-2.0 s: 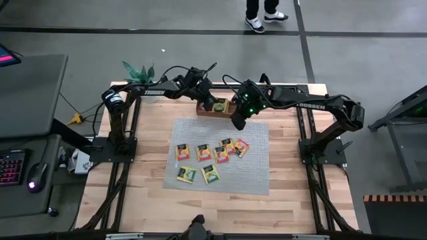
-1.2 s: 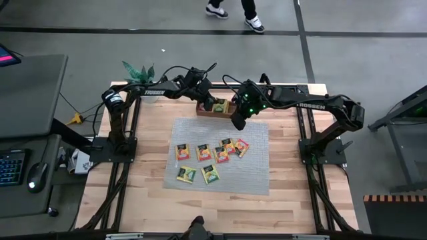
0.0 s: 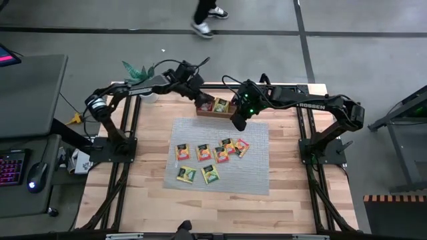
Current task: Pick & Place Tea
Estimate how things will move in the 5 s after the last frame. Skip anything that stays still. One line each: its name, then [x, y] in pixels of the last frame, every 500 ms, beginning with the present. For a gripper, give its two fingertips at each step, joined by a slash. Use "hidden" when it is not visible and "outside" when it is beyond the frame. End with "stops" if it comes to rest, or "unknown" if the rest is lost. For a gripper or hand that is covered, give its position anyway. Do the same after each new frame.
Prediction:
robot's left gripper: [208, 97]/[210, 101] [197, 119]/[200, 123] [188, 148]/[192, 152] [191, 162]/[194, 167] [198, 171]/[200, 177] [198, 170]/[200, 176] [198, 170]/[200, 176] [198, 168]/[201, 173] [199, 163]/[203, 167] stops
robot's right gripper: [230, 119]/[230, 119] [228, 128]/[228, 128] [218, 146]/[218, 146] [214, 174]/[214, 174] [214, 175]/[214, 175] [214, 177]/[214, 177] [213, 178]/[213, 178] [213, 181]/[213, 181] stops

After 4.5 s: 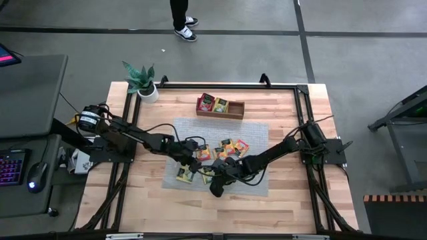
green tea packet: [209, 175] [209, 176] [209, 177] [209, 178] [208, 178] [208, 178] [209, 176] [212, 161] [215, 134] [217, 108] [220, 105]
orange tea packet: [221, 155] [222, 156] [222, 158] hidden hidden hidden hidden [227, 169] stops
orange tea packet: [228, 146] [229, 148] [230, 150] [232, 154] [234, 157] [235, 159] hidden [235, 159] stops
robot's left gripper: [198, 164]/[202, 168] [198, 165]/[202, 168] [201, 170]/[205, 173] [202, 172]/[206, 175] [203, 174]/[203, 175] [203, 174]/[203, 174] [203, 174]/[203, 174] [208, 161]/[208, 161] [212, 125]/[212, 125] [213, 100]/[213, 100] [216, 102]/[216, 102]
robot's right gripper: [213, 181]/[213, 181] [211, 182]/[211, 182] [211, 181]/[211, 181] [212, 181]/[212, 181] [212, 181]/[212, 181] [211, 183]/[211, 183] [214, 179]/[214, 179] [235, 164]/[235, 164] [252, 150]/[252, 150] [267, 130]/[267, 130] [281, 125]/[281, 125]

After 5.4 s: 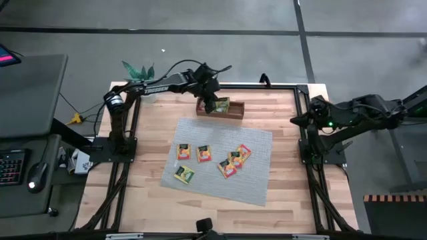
robot's left gripper: [218, 100]/[218, 100] [215, 101]/[215, 101] [215, 104]/[215, 104] [215, 104]/[215, 105] [214, 97]/[215, 103] [211, 94]/[211, 94] [201, 99]/[201, 99] [188, 122]/[188, 122] [185, 145]/[185, 145] [174, 160]/[174, 160] [166, 168]/[166, 168]
robot's right gripper: [289, 122]/[289, 122] [292, 121]/[292, 121] [292, 121]/[292, 121] [292, 121]/[292, 121] [292, 121]/[292, 121] [292, 120]/[292, 120] [291, 119]/[291, 119] [289, 117]/[289, 117] [267, 124]/[267, 124] [218, 148]/[218, 148] [194, 170]/[194, 170]

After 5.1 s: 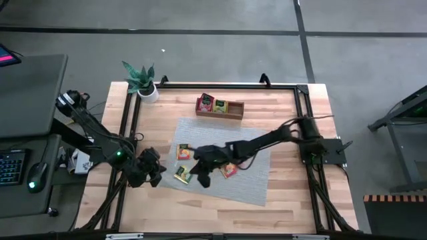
robot's left gripper: [166, 170]/[166, 170] [166, 170]/[166, 170] [166, 170]/[166, 170] [166, 169]/[166, 170] [164, 169]/[167, 172] [168, 167]/[173, 170] [172, 169]/[177, 171] [172, 169]/[177, 170] [174, 172]/[179, 174] stops

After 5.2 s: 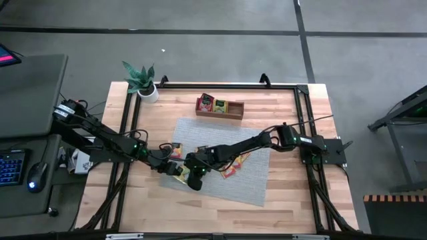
green tea packet: [183, 175] [182, 175] [182, 174] [182, 174] [188, 168] [201, 149] [209, 122] [215, 106] [217, 106] stops
robot's left gripper: [176, 174]/[180, 175] [176, 173]/[180, 175] [177, 173]/[177, 173] [178, 172]/[178, 172] [184, 170]/[184, 170] [196, 146]/[196, 146] [201, 111]/[201, 111] [211, 96]/[211, 96] [215, 99]/[215, 99] [216, 101]/[216, 101] [214, 105]/[214, 105]
robot's right gripper: [190, 175]/[190, 175] [189, 174]/[189, 174] [188, 174]/[188, 174] [188, 172]/[188, 171] [211, 157]/[211, 156] [235, 143]/[236, 142] [247, 130]/[247, 130] [268, 118]/[268, 118] [294, 106]/[294, 106] [291, 105]/[291, 104] [290, 105]/[290, 105]

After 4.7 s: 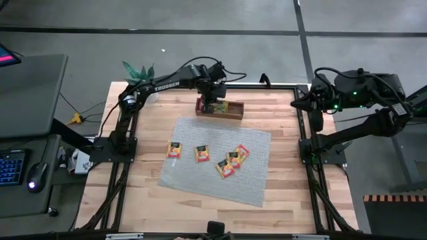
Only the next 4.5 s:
robot's left gripper: [216, 102]/[216, 102] [215, 106]/[215, 106] [216, 103]/[216, 107] [216, 97]/[216, 102] [214, 107]/[214, 108] [221, 117]/[221, 117] [214, 119]/[214, 119] [193, 134]/[193, 134] [170, 145]/[170, 145] [165, 144]/[165, 144]
robot's right gripper: [290, 105]/[290, 105] [290, 106]/[290, 105] [290, 106]/[290, 105] [291, 106]/[291, 106] [297, 106]/[297, 106] [283, 125]/[283, 125] [262, 133]/[262, 132] [239, 133]/[239, 133] [201, 141]/[201, 141] [178, 152]/[178, 152]

